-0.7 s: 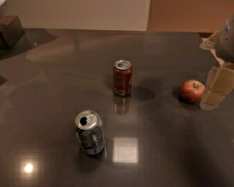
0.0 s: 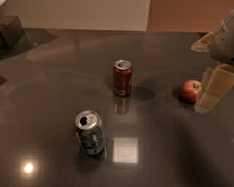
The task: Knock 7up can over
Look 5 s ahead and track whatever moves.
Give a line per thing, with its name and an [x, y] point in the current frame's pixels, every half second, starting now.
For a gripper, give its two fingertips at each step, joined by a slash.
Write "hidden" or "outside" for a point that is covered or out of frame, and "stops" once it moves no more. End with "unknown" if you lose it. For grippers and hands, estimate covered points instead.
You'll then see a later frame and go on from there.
silver and green 7up can: [90, 133] [90, 133] [90, 133] [90, 133] [90, 133] [90, 133] [90, 133] [91, 130] [97, 125] [106, 119] [121, 115]
robot gripper: [199, 111]/[192, 49] [177, 127]/[167, 57] [149, 144]/[141, 68] [123, 158]/[119, 80] [109, 160]/[108, 88] [97, 160]/[99, 95] [86, 160]/[91, 102] [85, 144]/[87, 109] [89, 134]/[90, 107] [99, 128]/[98, 100] [116, 126]/[111, 98]

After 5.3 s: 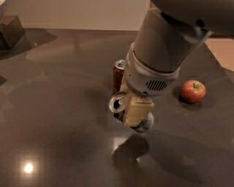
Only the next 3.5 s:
silver and green 7up can: [131, 112] [140, 113] [144, 116] [144, 123] [142, 130] [141, 132] [140, 134] [141, 142]
robot gripper: [128, 125]/[121, 97] [137, 128]/[130, 100] [142, 131]/[136, 104] [143, 139]/[137, 111] [142, 145]/[136, 118] [142, 147]/[136, 121] [141, 148]/[134, 123] [153, 168]/[131, 118]

